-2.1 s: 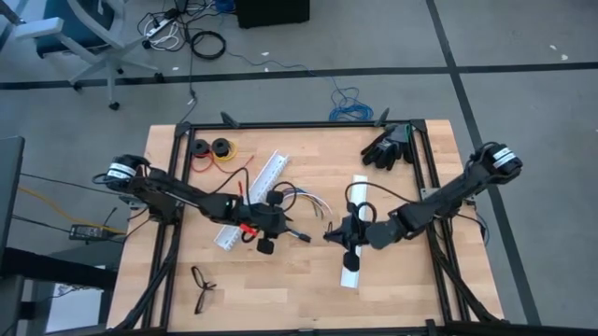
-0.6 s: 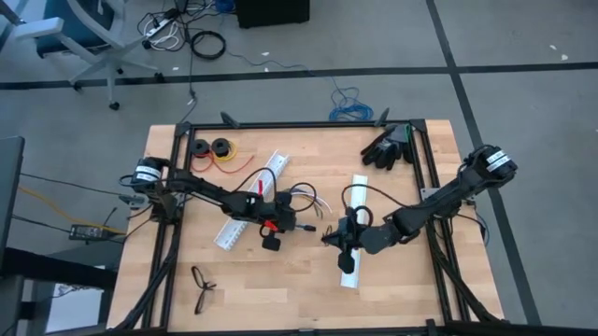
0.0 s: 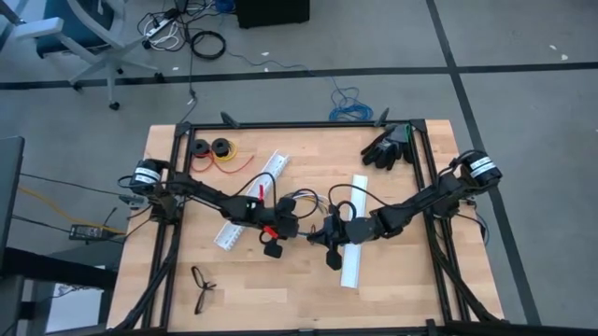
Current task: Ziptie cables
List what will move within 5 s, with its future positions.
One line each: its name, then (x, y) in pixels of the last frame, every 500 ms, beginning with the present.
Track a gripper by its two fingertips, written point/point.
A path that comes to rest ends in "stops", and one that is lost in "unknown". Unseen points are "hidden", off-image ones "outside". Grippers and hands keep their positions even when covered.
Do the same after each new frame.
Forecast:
robot's left gripper: (297, 231)/(297, 232) (308, 230)/(307, 235) (305, 231)/(303, 239) (300, 226)/(299, 235) (280, 220)/(281, 228) (293, 218)/(295, 227) (302, 217)/(305, 224) (299, 221)/(304, 228) (298, 220)/(302, 227) (299, 222)/(304, 229) (305, 225)/(309, 231)
robot's right gripper: (307, 239)/(307, 239) (306, 240)/(306, 240) (306, 240)/(306, 240) (308, 240)/(308, 240) (307, 238)/(307, 238) (303, 228)/(303, 228) (303, 225)/(303, 225) (303, 220)/(303, 220) (302, 221)/(302, 221) (302, 220)/(302, 220) (302, 227)/(302, 227)

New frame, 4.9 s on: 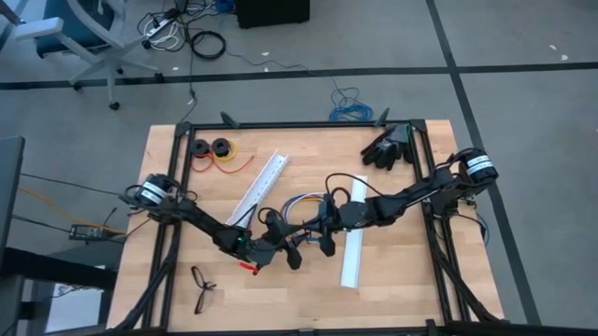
multicolored wire bundle: (299, 217) (299, 217) (299, 216) (300, 215) (300, 215) (300, 215) (300, 215) (300, 214) (304, 216) (312, 220) (315, 222)
robot's right gripper: (302, 226)/(302, 226) (302, 229)/(302, 229) (302, 228)/(302, 228) (306, 215)/(306, 215) (313, 214)/(313, 214) (324, 235)/(324, 235) (320, 239)/(321, 231) (323, 239)/(323, 233) (326, 245)/(326, 244) (350, 259)/(350, 259) (357, 265)/(358, 262)

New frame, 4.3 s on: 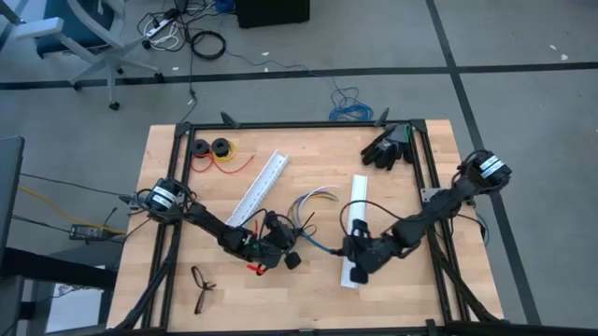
black zip tie: (307, 224) (307, 224) (307, 224) (308, 223) (311, 219) (311, 219) (310, 219) (309, 220) (315, 216) (318, 217) (320, 218)
robot's right gripper: (340, 254)/(340, 254) (358, 263)/(358, 263) (357, 267)/(358, 260) (328, 236)/(331, 230) (308, 228)/(310, 223) (306, 221)/(306, 221) (305, 217)/(305, 217) (312, 207)/(312, 207) (329, 200)/(329, 200) (322, 210)/(323, 209) (322, 216)/(325, 209)

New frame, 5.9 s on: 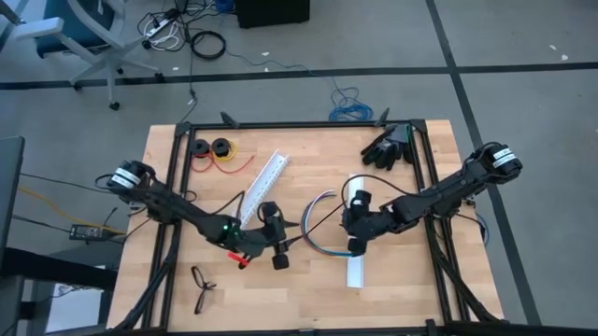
multicolored wire bundle: (320, 227) (320, 227) (320, 227) (316, 227) (298, 222) (284, 216) (282, 213) (278, 212) (275, 209) (273, 206) (270, 203)
black zip tie: (324, 219) (321, 214) (325, 218) (324, 219) (309, 218) (294, 211) (289, 208) (284, 205) (282, 201) (281, 197) (279, 193)
robot's left gripper: (300, 224)/(303, 235) (312, 242)/(313, 253) (335, 246)/(333, 256) (336, 255)/(334, 260) (289, 243)/(288, 244) (269, 231)/(268, 231) (278, 239)/(278, 240) (278, 239)/(277, 239) (275, 242)/(275, 243) (273, 237)/(273, 237) (268, 223)/(268, 224)
robot's right gripper: (340, 224)/(341, 216) (334, 211)/(333, 204) (339, 209)/(337, 203) (340, 212)/(338, 205) (327, 216)/(325, 209) (302, 202)/(303, 195) (293, 204)/(293, 196) (289, 207)/(288, 199) (290, 198)/(289, 190) (297, 199)/(297, 198) (298, 191)/(298, 191)

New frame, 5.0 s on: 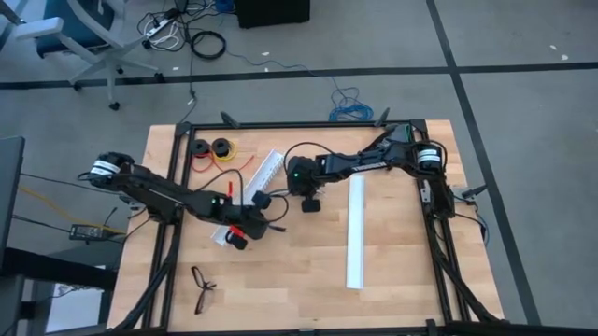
multicolored wire bundle: (270, 203) (267, 194) (264, 189) (266, 191) stops
black zip tie: (279, 193) (277, 182) (273, 176) (275, 177) (277, 178) (279, 178) (283, 177) (285, 182) (283, 200) stops
robot's left gripper: (268, 223)/(268, 224) (268, 211)/(267, 212) (256, 211)/(256, 212) (261, 210)/(260, 215) (261, 207)/(259, 217) (261, 200)/(260, 211) (241, 185)/(243, 196) (229, 194)/(232, 202) (222, 195)/(226, 202) (218, 195)/(223, 202) (217, 202)/(222, 209)
robot's right gripper: (298, 191)/(298, 191) (293, 174)/(293, 174) (284, 173)/(284, 173) (285, 177)/(285, 177) (284, 178)/(284, 178) (283, 177)/(283, 172) (294, 173)/(294, 163) (327, 172)/(329, 163) (334, 196)/(337, 187) (302, 223)/(304, 214) (284, 230)/(285, 221)

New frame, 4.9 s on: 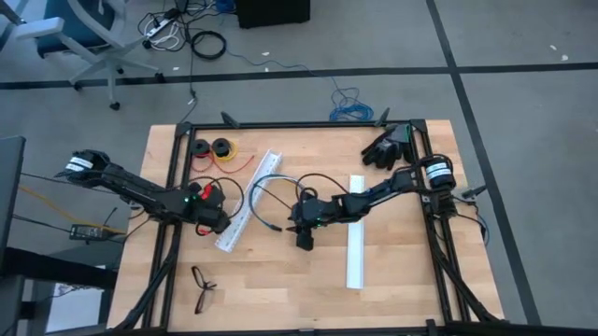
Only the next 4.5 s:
multicolored wire bundle: (268, 194) (269, 195) (270, 196) (270, 197) (266, 201) (265, 203) (267, 206) (267, 211) stops
black zip tie: (281, 201) (278, 204) (274, 207) (271, 210) (267, 214) (266, 216) (268, 220) (269, 227) (269, 230) (275, 224)
white slotted cable duct: (249, 201) (248, 203) (247, 205) (247, 206) (253, 207) (256, 206) (258, 206) (259, 212) stops
robot's left gripper: (215, 202)/(220, 209) (226, 205)/(231, 212) (230, 208)/(235, 215) (236, 211)/(240, 219) (240, 211)/(244, 219) (244, 208)/(248, 216) (246, 207)/(250, 214) (246, 207)/(251, 215) stops
robot's right gripper: (287, 229)/(288, 220) (278, 236)/(278, 228) (272, 244)/(273, 237) (272, 234)/(273, 230) (260, 234)/(260, 233) (255, 236)/(255, 235) (261, 246)/(262, 243) (261, 258)/(263, 252) (263, 259)/(264, 254) (261, 254)/(261, 249)

